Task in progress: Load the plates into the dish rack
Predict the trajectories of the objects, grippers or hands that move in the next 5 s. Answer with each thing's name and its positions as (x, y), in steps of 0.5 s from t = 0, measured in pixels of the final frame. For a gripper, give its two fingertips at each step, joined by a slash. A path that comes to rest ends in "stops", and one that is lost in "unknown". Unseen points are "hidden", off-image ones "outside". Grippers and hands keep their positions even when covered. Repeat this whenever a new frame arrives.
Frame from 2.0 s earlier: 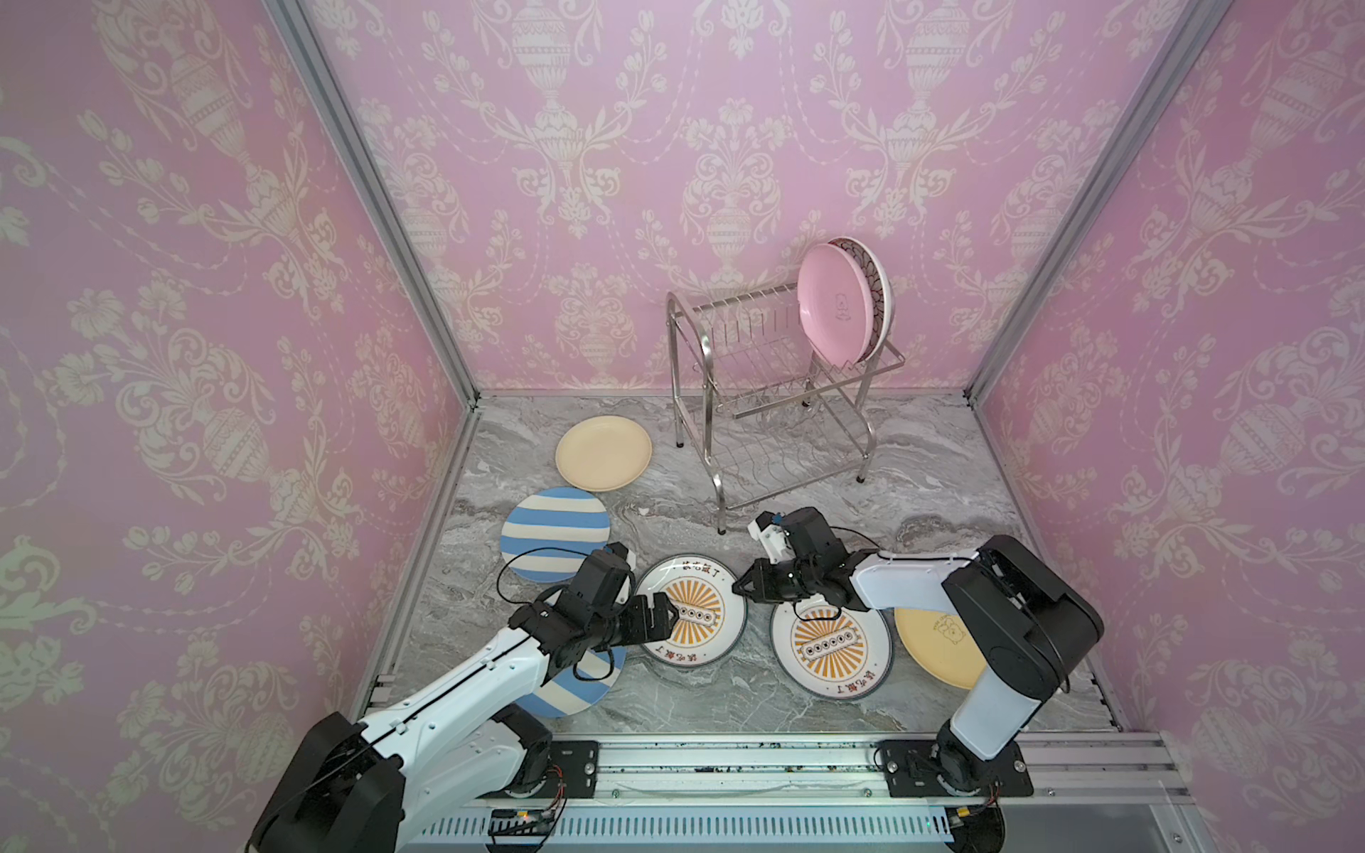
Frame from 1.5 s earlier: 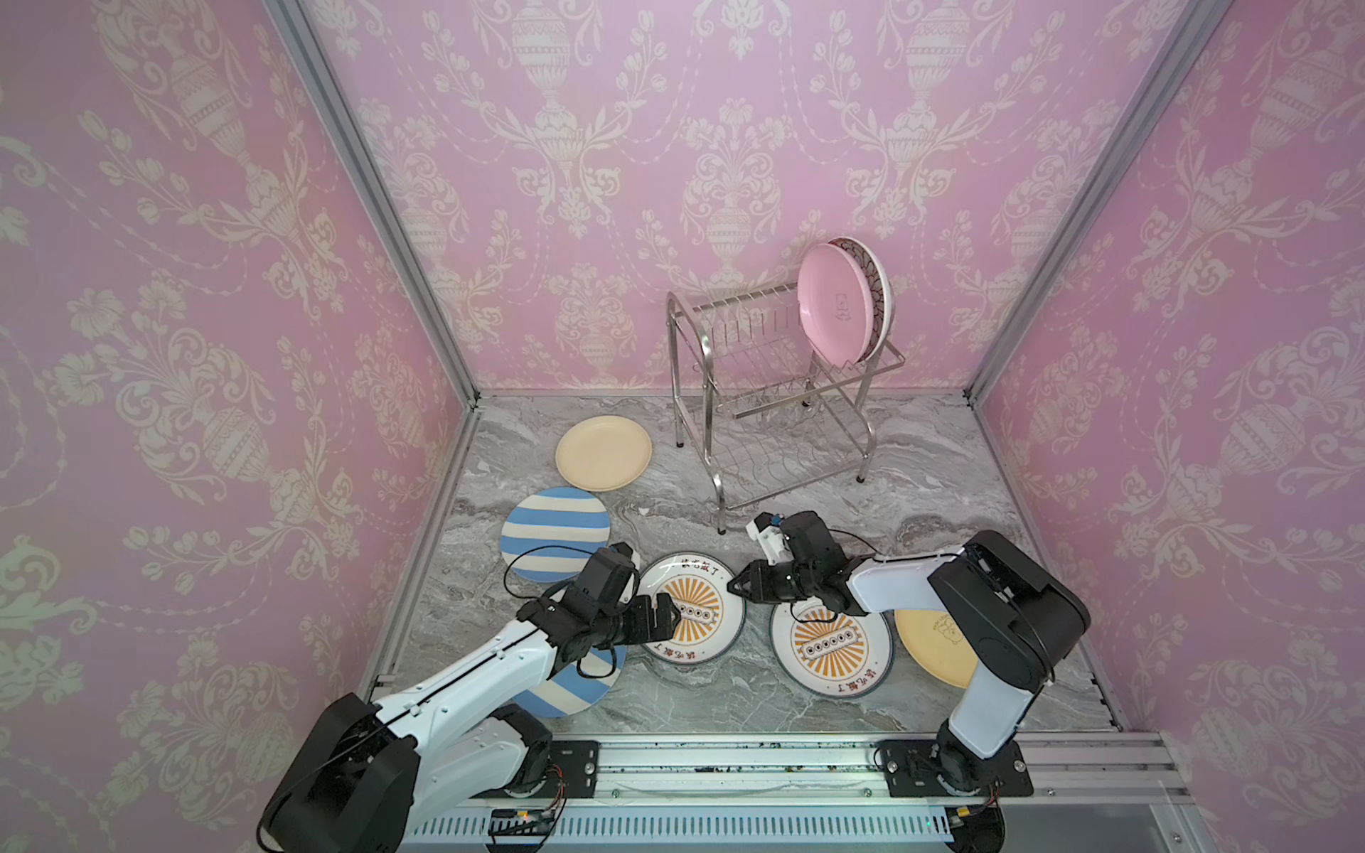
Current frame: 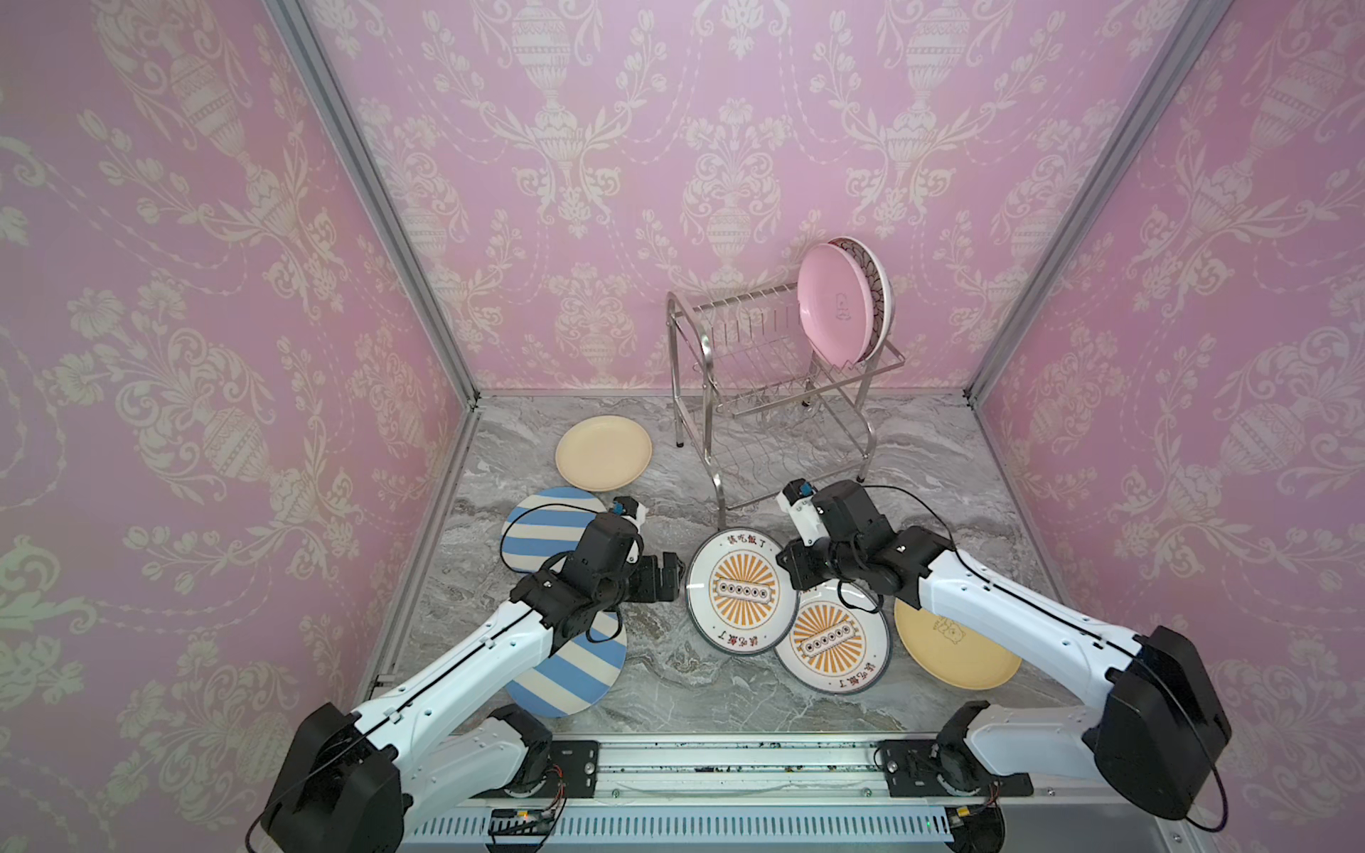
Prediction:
white plate with orange sunburst: (740, 591) (813, 525) (861, 407) (848, 308) (813, 293) stops
robot's left gripper: (632, 567)/(684, 568) (651, 505)/(703, 517) (638, 480)/(690, 489) (643, 478)/(693, 487) (640, 473)/(690, 482) (636, 483)/(686, 491) (631, 485)/(681, 493) stops
robot's right gripper: (778, 559)/(780, 558) (859, 498)/(862, 497) (921, 388)/(926, 387) (889, 283)/(893, 283) (840, 276)/(843, 275) (850, 266)/(853, 265) (840, 275)/(844, 274) (837, 282)/(840, 281) (840, 283)/(843, 282) (853, 266)/(856, 266) (845, 277)/(849, 276)

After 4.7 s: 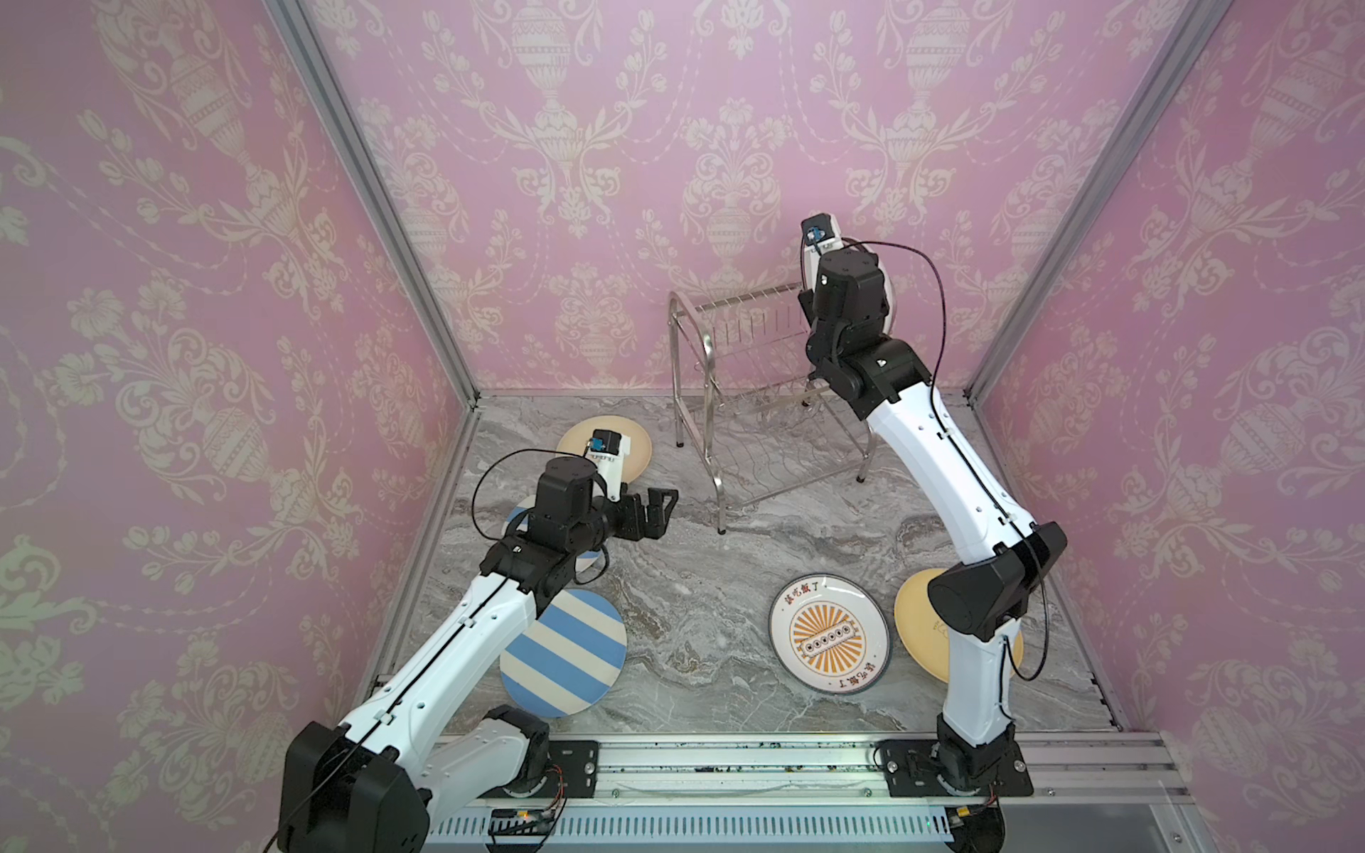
robot's right gripper: (854, 268)/(857, 267) (839, 274)/(842, 273) (832, 272)/(835, 271) (836, 275)/(840, 274) (830, 279)/(833, 278) (836, 280)/(839, 280) (844, 286)/(848, 285) (833, 306)/(862, 297) (818, 320)/(866, 302) (853, 313)/(919, 293) (898, 417)/(972, 405)

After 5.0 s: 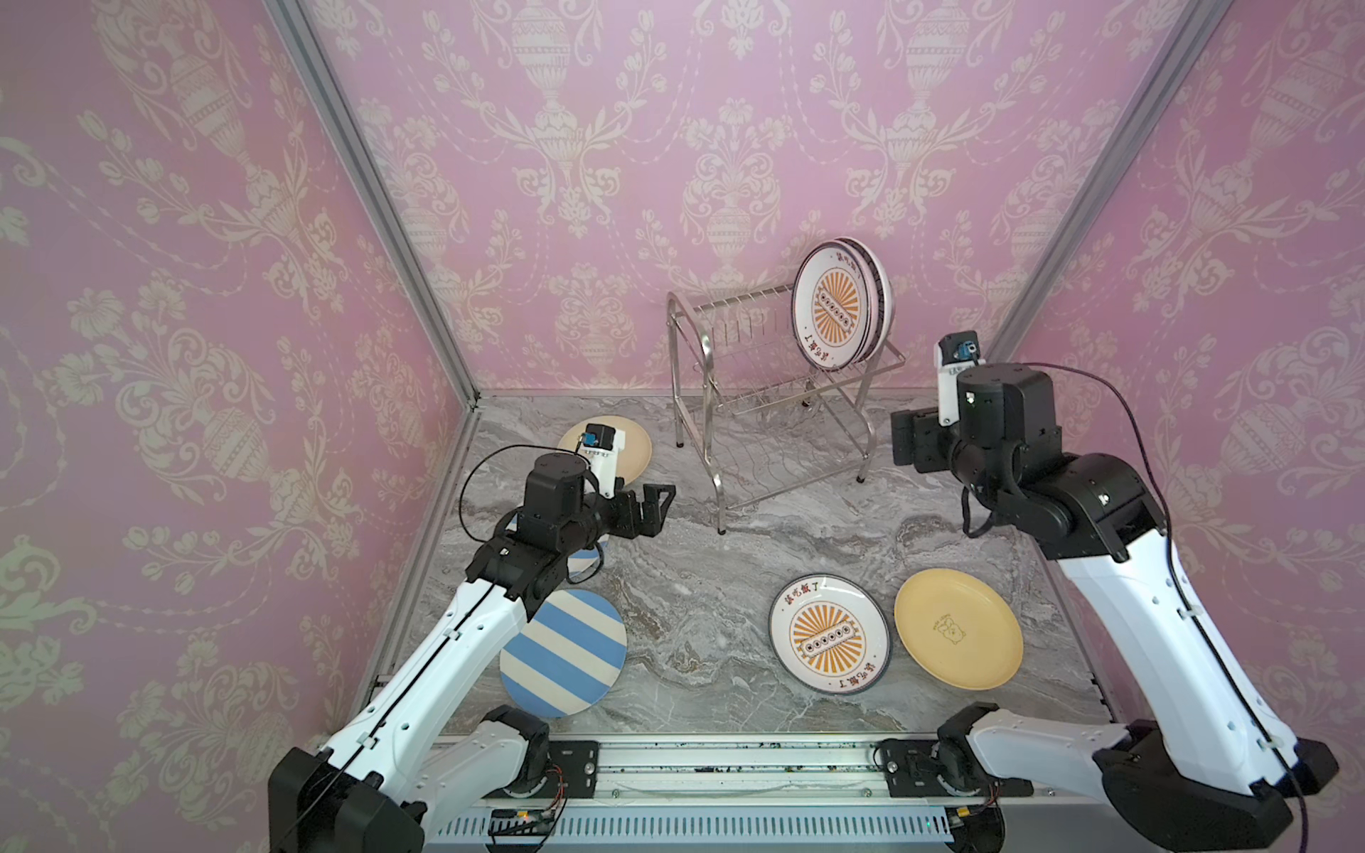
white plate with orange sunburst: (830, 633) (830, 633) (830, 633) (830, 633) (830, 633) (822, 630) (811, 625) (804, 620) stops
robot's left gripper: (623, 483)/(674, 491) (628, 526)/(674, 532) (656, 551)/(701, 554) (685, 555)/(729, 562) (712, 561)/(754, 567) (728, 570)/(769, 578) (741, 578)/(783, 588) (749, 585)/(791, 597) (755, 585)/(796, 597) stops
robot's right gripper: (898, 417)/(972, 405) (875, 577)/(936, 581) (861, 627)/(919, 644) (852, 643)/(900, 663) (857, 651)/(892, 672) (858, 648)/(879, 662) (847, 636)/(863, 647) (839, 627)/(851, 638) (832, 629)/(841, 638) stops

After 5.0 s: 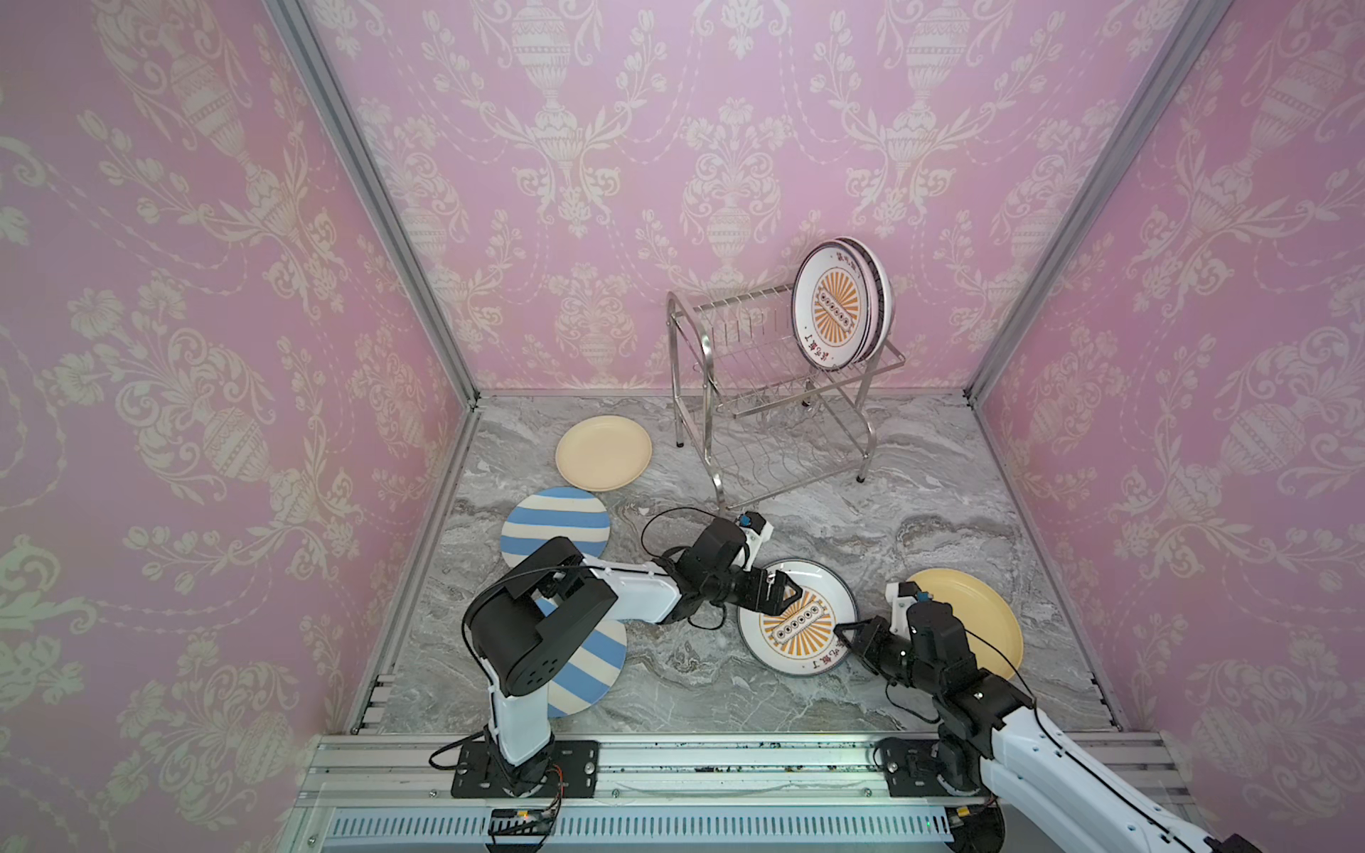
white plate with orange sunburst: (798, 616) (804, 620) (821, 563) (841, 444) (843, 358) (824, 315) (817, 294) stops
robot's left gripper: (760, 582)/(801, 594) (757, 580)/(798, 591) (691, 521)/(740, 531) (639, 513)/(691, 522) (630, 512)/(683, 521) (628, 515)/(681, 524) stops
robot's right gripper: (836, 631)/(838, 634) (839, 629)/(841, 631) (862, 584)/(865, 584) (893, 430)/(897, 430) (880, 325)/(884, 325) (866, 287)/(870, 286) (842, 286)/(845, 285) (837, 288)/(840, 287) (843, 289)/(846, 288) (840, 296)/(844, 295) (838, 281)/(841, 280)

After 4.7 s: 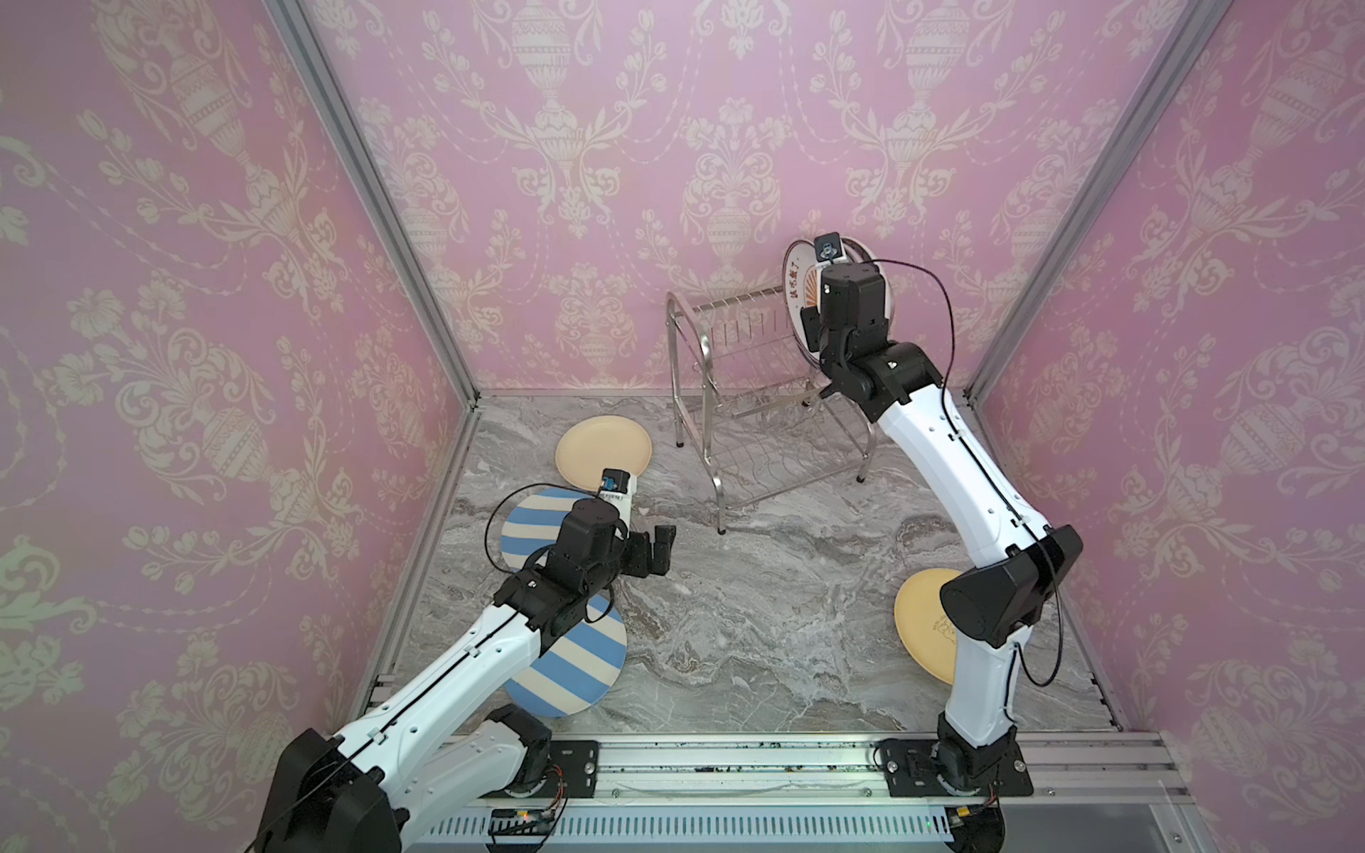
robot's right gripper: (840, 294)/(844, 294) (835, 278)/(838, 277) (827, 293)/(830, 292) (825, 296)/(829, 295) (827, 295)/(831, 294) (823, 303)/(838, 299) (829, 293)/(849, 289) (829, 286)/(854, 280) (822, 278)/(872, 265) (885, 359)/(951, 352) (876, 564)/(932, 574)

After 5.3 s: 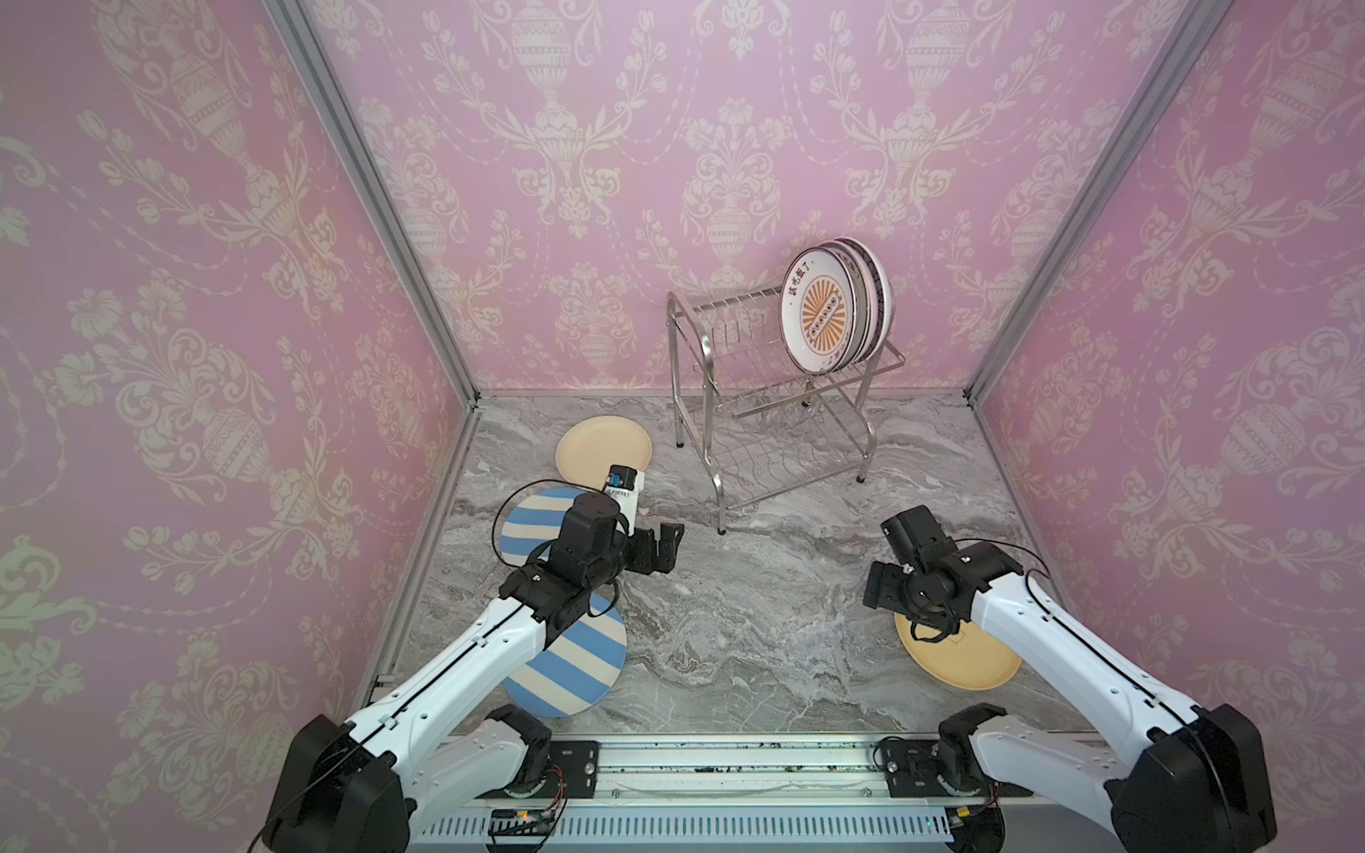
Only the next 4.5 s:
yellow plate: (958, 629) (958, 629) (924, 625) (882, 620) (845, 613) (827, 599) stops
robot's left gripper: (631, 519)/(682, 529) (633, 524)/(683, 533) (632, 527)/(682, 536) (629, 530)/(680, 539) (625, 531)/(676, 540) (637, 535)/(687, 544) (676, 553)/(722, 566) (692, 562)/(737, 576) stops
robot's right gripper: (873, 594)/(926, 611) (869, 600)/(919, 621) (861, 606)/(910, 627) (835, 593)/(882, 612) (763, 557)/(804, 570) (773, 539)/(814, 547) (862, 593)/(899, 610) (868, 615)/(892, 630) (869, 617)/(880, 624) (873, 615)/(875, 616)

